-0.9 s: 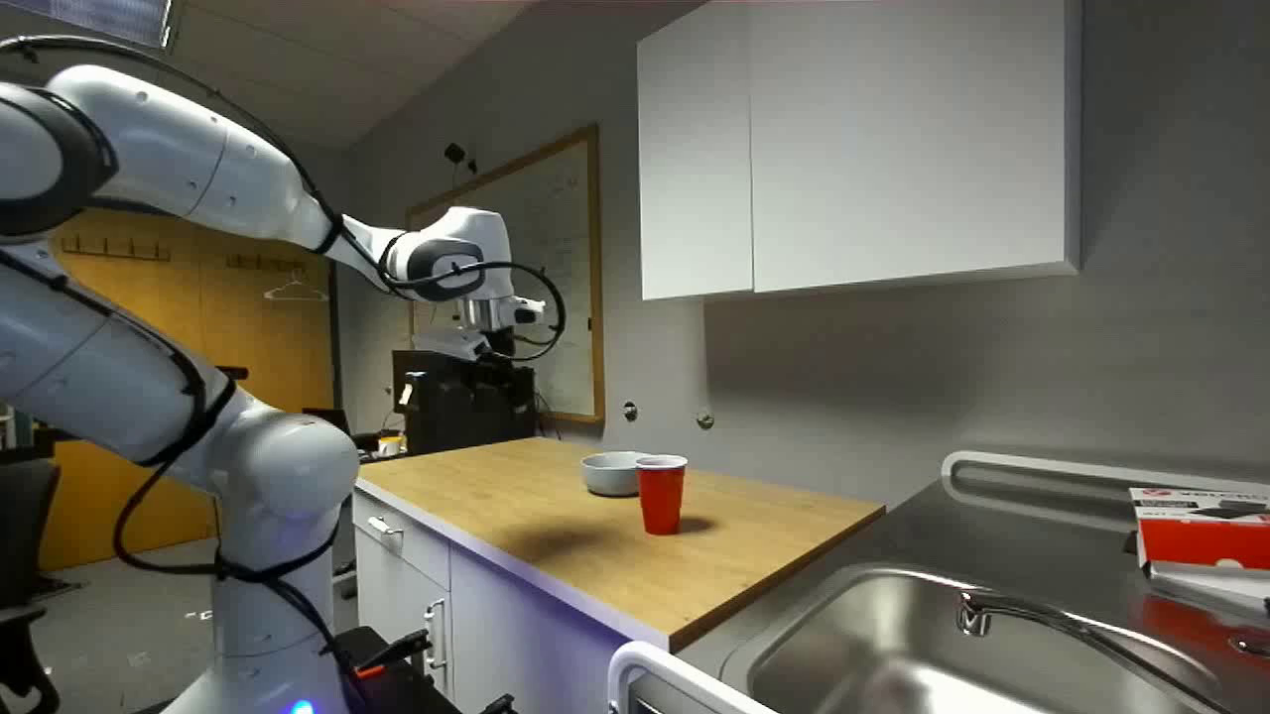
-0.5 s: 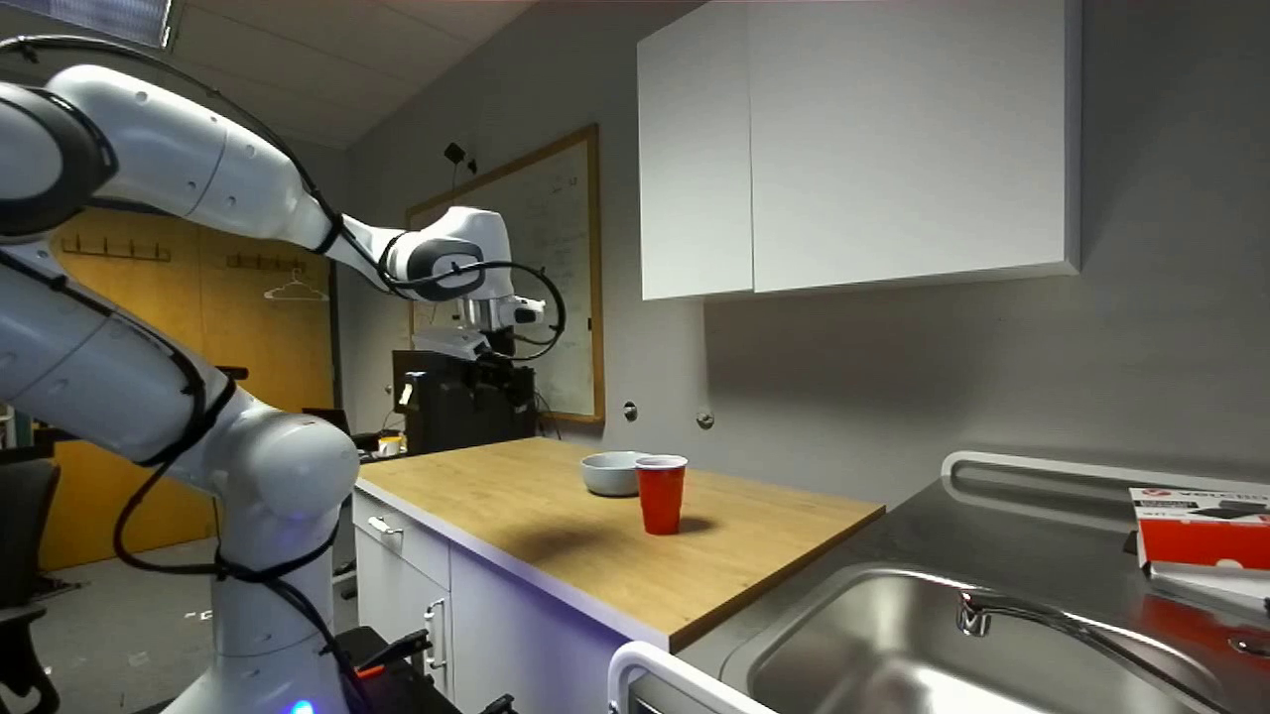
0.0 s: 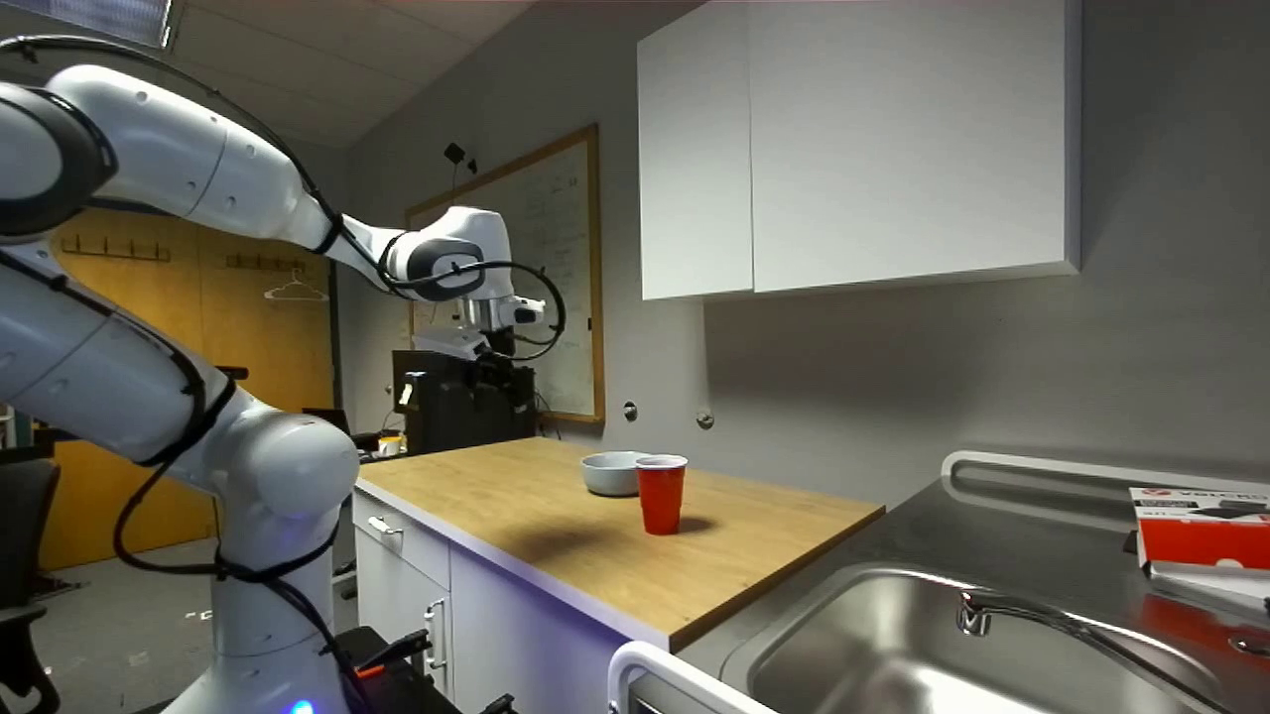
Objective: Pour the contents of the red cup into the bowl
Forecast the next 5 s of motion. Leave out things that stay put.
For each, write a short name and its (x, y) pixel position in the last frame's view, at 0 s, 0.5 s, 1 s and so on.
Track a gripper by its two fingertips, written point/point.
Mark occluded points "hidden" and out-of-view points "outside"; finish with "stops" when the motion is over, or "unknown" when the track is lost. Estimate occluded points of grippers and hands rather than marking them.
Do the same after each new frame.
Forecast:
red plastic cup: (661, 494) (661, 494) (661, 494) (661, 494) (667, 496) (676, 498) (683, 500) (679, 495) (652, 468) (632, 443) (638, 437)
gripper: (518, 424)/(484, 413) (535, 421)/(502, 411) (590, 408)/(562, 401) (643, 404)/(620, 398) (680, 444)/(661, 435) (702, 490)/(686, 478) (706, 506)/(699, 500) (695, 490)/(694, 489) (665, 460)/(665, 460) (635, 430)/(635, 430) (640, 418)/(640, 418)

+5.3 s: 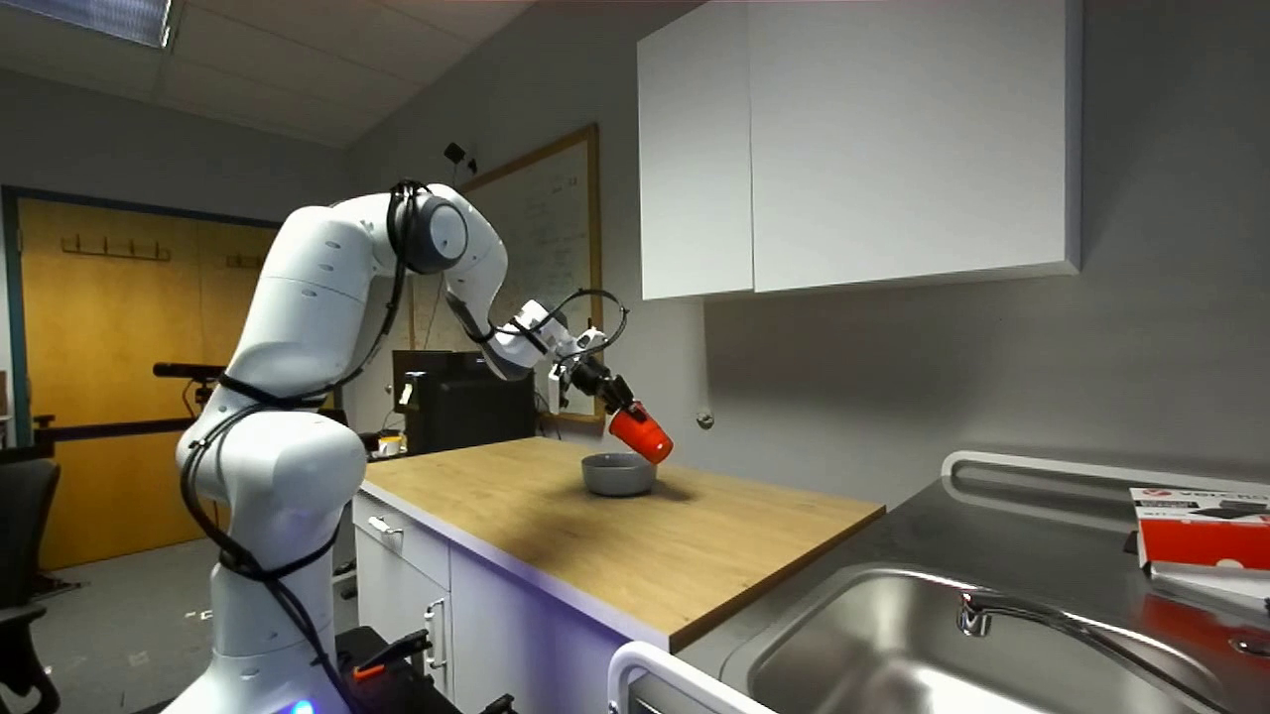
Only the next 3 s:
red plastic cup: (641, 434) (633, 419) (619, 410) (629, 398) (644, 385) (646, 378) (645, 375)
gripper: (645, 417)/(644, 418) (634, 401)/(634, 402) (611, 391)/(612, 391) (623, 379)/(623, 380) (635, 365)/(635, 366) stops

